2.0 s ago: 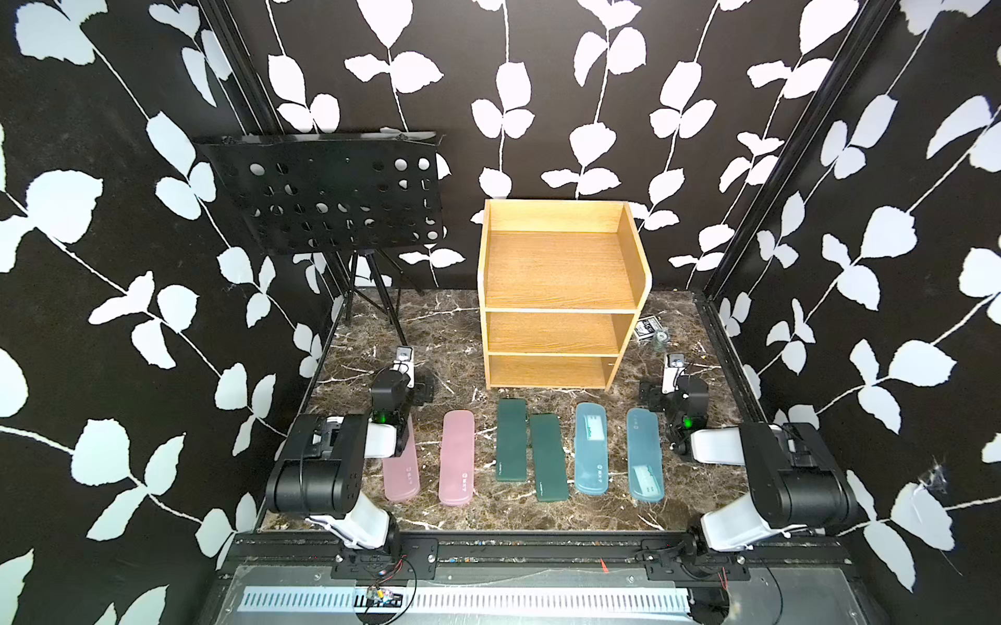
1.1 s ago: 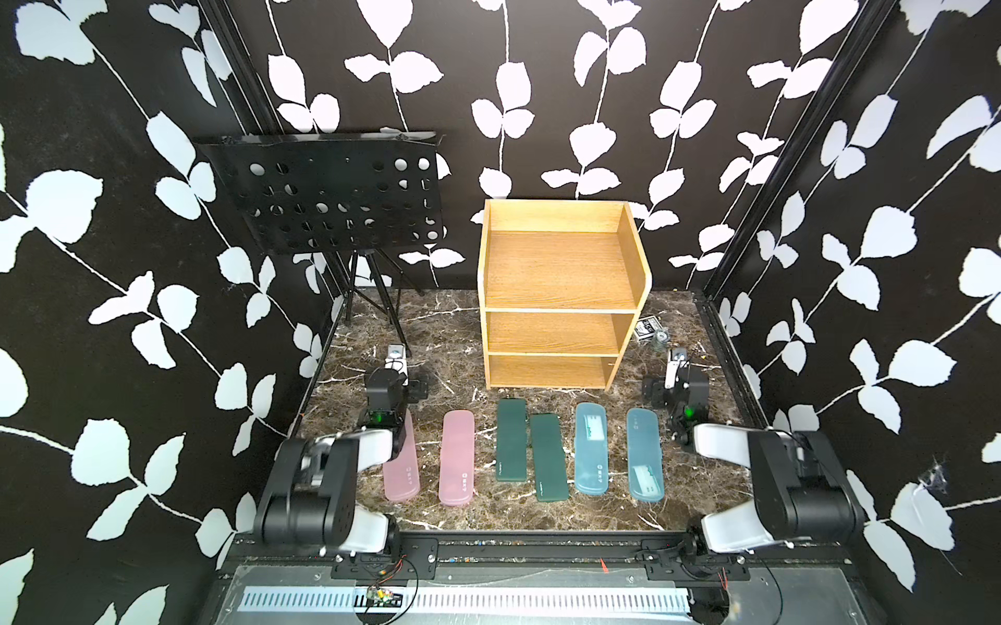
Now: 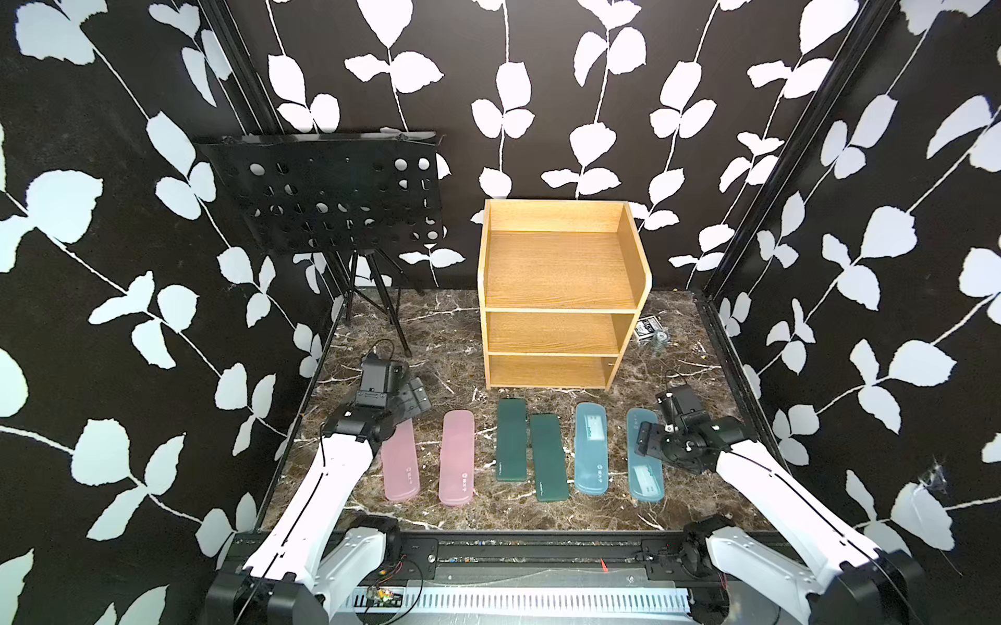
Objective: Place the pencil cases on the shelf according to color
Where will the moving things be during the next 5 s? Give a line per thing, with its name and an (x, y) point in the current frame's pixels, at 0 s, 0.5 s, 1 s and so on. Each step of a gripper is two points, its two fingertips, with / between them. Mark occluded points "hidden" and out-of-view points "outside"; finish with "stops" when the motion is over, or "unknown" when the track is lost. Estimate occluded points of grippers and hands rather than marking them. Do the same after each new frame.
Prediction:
light blue pencil case: (644, 455) (644, 455) (635, 447) (622, 434) (600, 412) (585, 306) (596, 269) (597, 251) (580, 265) stops
robot's left gripper: (381, 410)/(419, 393) (393, 412)/(431, 397) (399, 412)/(437, 398) (398, 390)/(437, 377) (404, 376)/(443, 363) (423, 331)/(461, 322) (427, 340)/(464, 333) (428, 352)/(466, 350) (424, 372)/(462, 372) (423, 380)/(461, 382) (424, 378)/(462, 380)
robot's right gripper: (642, 444)/(680, 453) (626, 465)/(664, 472) (625, 470)/(658, 475) (625, 461)/(655, 464) (589, 441)/(615, 436) (570, 339)/(601, 329) (584, 287)/(617, 280) (585, 281)/(618, 275) (567, 262)/(604, 257) (576, 241)/(619, 235) (602, 260)/(641, 251)

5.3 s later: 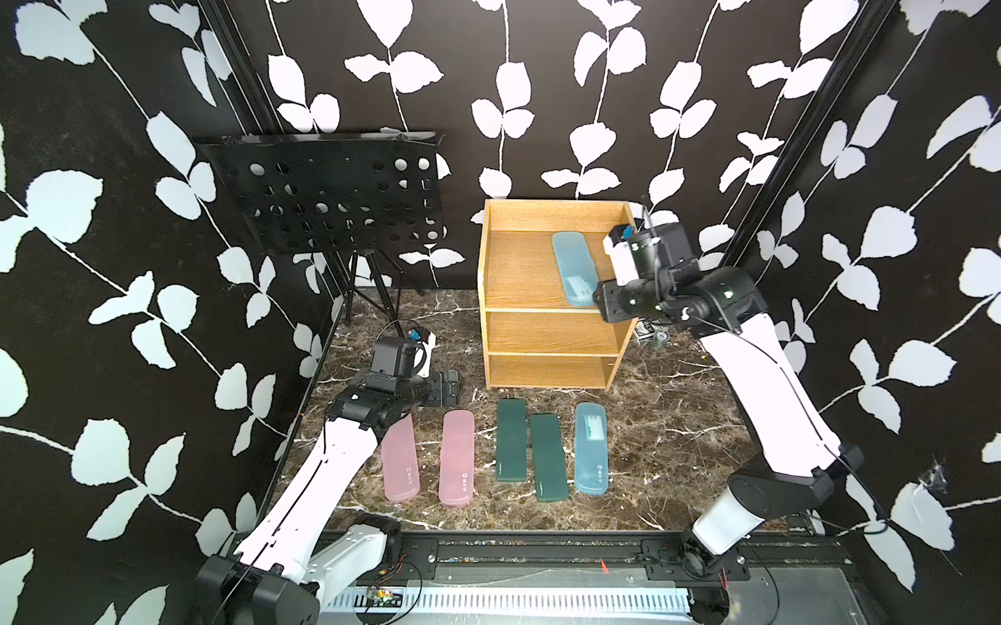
robot's left gripper: (425, 380)/(462, 382) (426, 380)/(463, 382) (426, 381)/(464, 382) (427, 382)/(464, 383) (425, 382)/(462, 383) (416, 395)/(453, 388) (412, 407)/(449, 396) stops
robot's right gripper: (595, 297)/(614, 291) (565, 302)/(583, 297) (584, 310)/(615, 301) (594, 410)/(629, 407) (573, 437)/(612, 436) (577, 461)/(617, 458) (583, 462)/(622, 457) (571, 463)/(610, 457) (578, 464)/(617, 458) (580, 472)/(619, 466) (577, 477)/(615, 473)

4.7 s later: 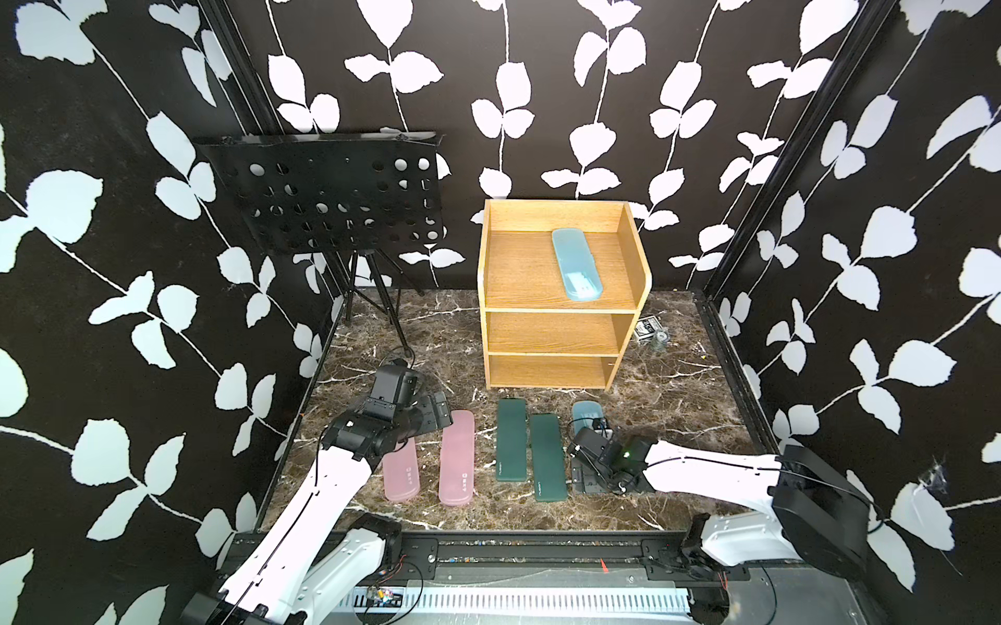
light blue pencil case: (591, 447) (593, 447) (594, 433) (565, 380) (554, 275) (535, 258) (534, 261) stops
robot's left gripper: (409, 418)/(448, 407) (409, 415)/(448, 404) (401, 402)/(442, 392) (415, 345)/(456, 339) (423, 330)/(464, 330) (433, 343)/(471, 346) (434, 350)/(472, 353) (428, 354)/(467, 356) (420, 390)/(459, 386) (410, 409)/(450, 407) (409, 409)/(449, 408)
robot's right gripper: (579, 477)/(618, 471) (586, 482)/(617, 479) (594, 475)/(623, 469) (567, 427)/(597, 414) (546, 319)/(581, 316) (527, 300)/(560, 297) (519, 290)/(557, 289) (530, 282)/(573, 280) (572, 363)/(611, 361) (536, 447)/(576, 436) (526, 464)/(565, 452)

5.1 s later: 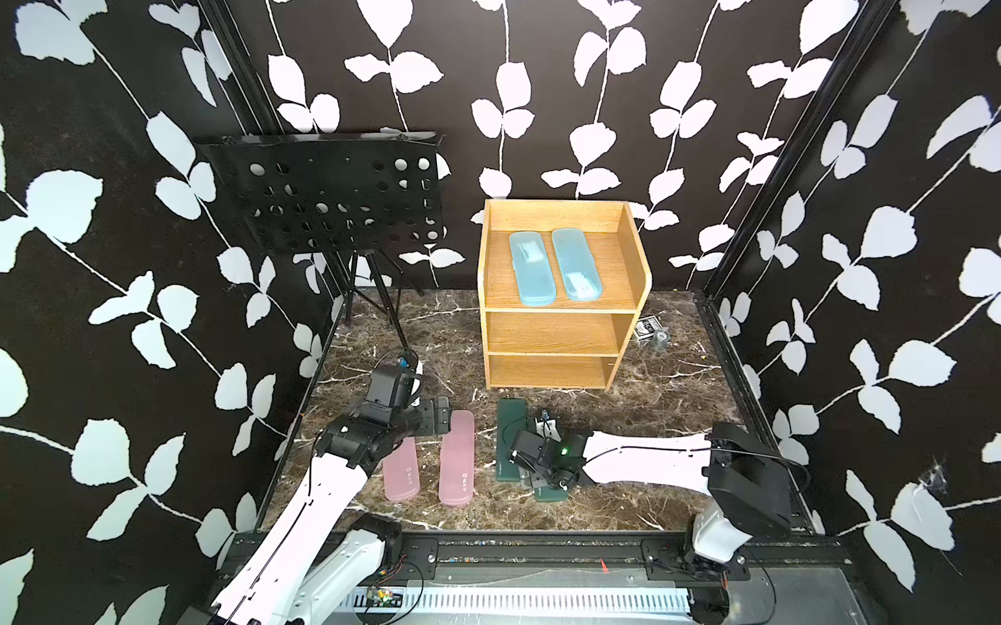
dark green pencil case: (549, 456) (549, 456) (549, 457) (550, 458) (559, 457) (573, 433) (569, 394) (564, 356) (562, 333) stops
robot's left gripper: (409, 409)/(449, 408) (409, 410)/(449, 409) (411, 410)/(451, 409) (411, 410)/(451, 409) (411, 410)/(451, 409) (409, 409)/(450, 408) (417, 403)/(456, 400) (434, 386)/(470, 381) (436, 388)/(472, 383) (428, 396)/(465, 391) (428, 410)/(464, 403)
robot's right gripper: (529, 467)/(568, 455) (546, 474)/(585, 462) (541, 494)/(580, 480) (543, 496)/(574, 488) (555, 498)/(582, 489) (574, 472)/(602, 461) (573, 411)/(602, 405) (554, 368)/(584, 365) (552, 364)/(588, 362) (573, 393)/(590, 392) (555, 370)/(566, 370)

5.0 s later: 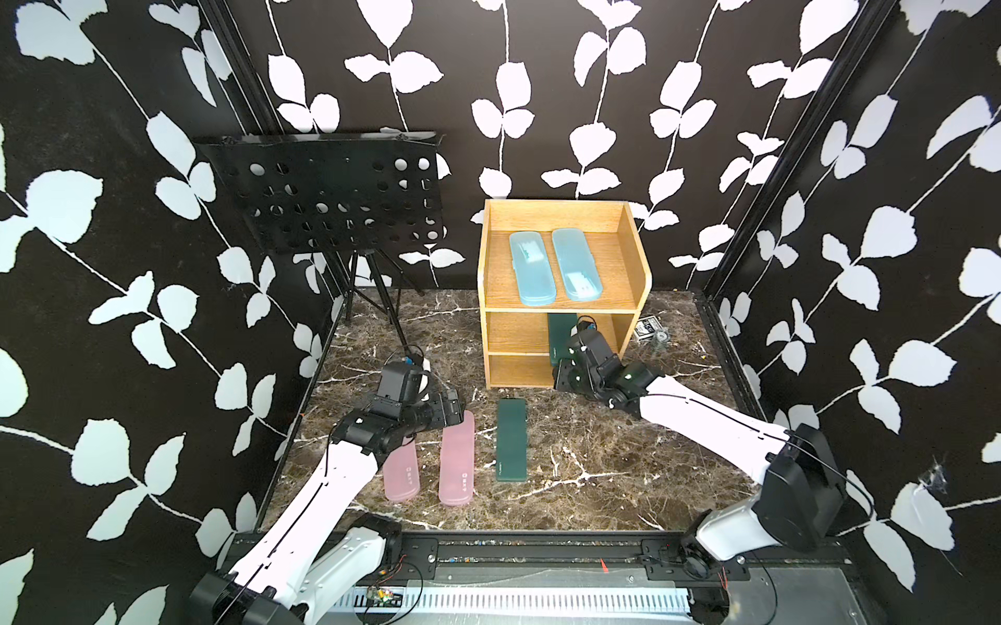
robot's left gripper: (428, 410)/(464, 403) (430, 418)/(465, 411) (431, 435)/(466, 426) (426, 444)/(461, 433) (421, 449)/(456, 436) (414, 433)/(452, 423) (419, 420)/(457, 416) (398, 410)/(439, 407) stops
robot's right gripper: (555, 370)/(566, 370) (556, 373)/(574, 375) (520, 442)/(558, 439) (496, 451)/(534, 446) (526, 460)/(565, 452) (501, 457)/(538, 444) (504, 445)/(542, 437) (512, 440)/(551, 435) (538, 441)/(579, 431) (548, 454)/(587, 433) (555, 455)/(592, 430)

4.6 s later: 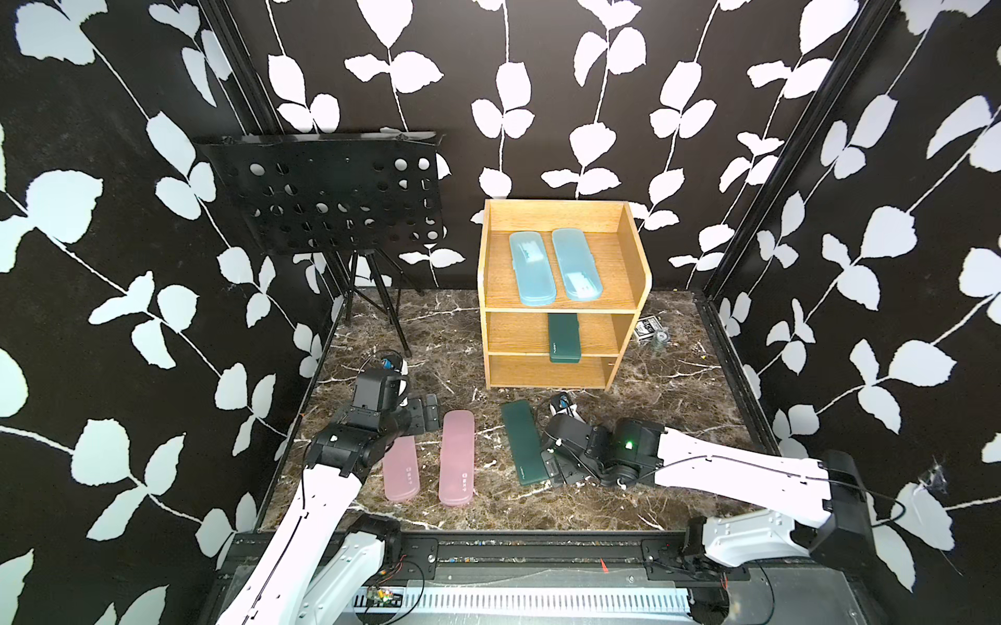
dark green pencil case: (524, 441) (524, 441) (524, 441) (524, 441) (522, 442) (521, 442) (527, 440) (529, 439) (536, 430) (545, 419) (541, 383)
robot's right gripper: (551, 458)/(588, 435) (555, 455)/(592, 432) (534, 471)/(569, 449) (528, 473)/(562, 452) (513, 474)/(546, 452) (511, 478)/(546, 460) (540, 485)/(575, 466) (529, 485)/(561, 462) (539, 475)/(562, 463) (554, 466)/(580, 454) (541, 417)/(569, 408)

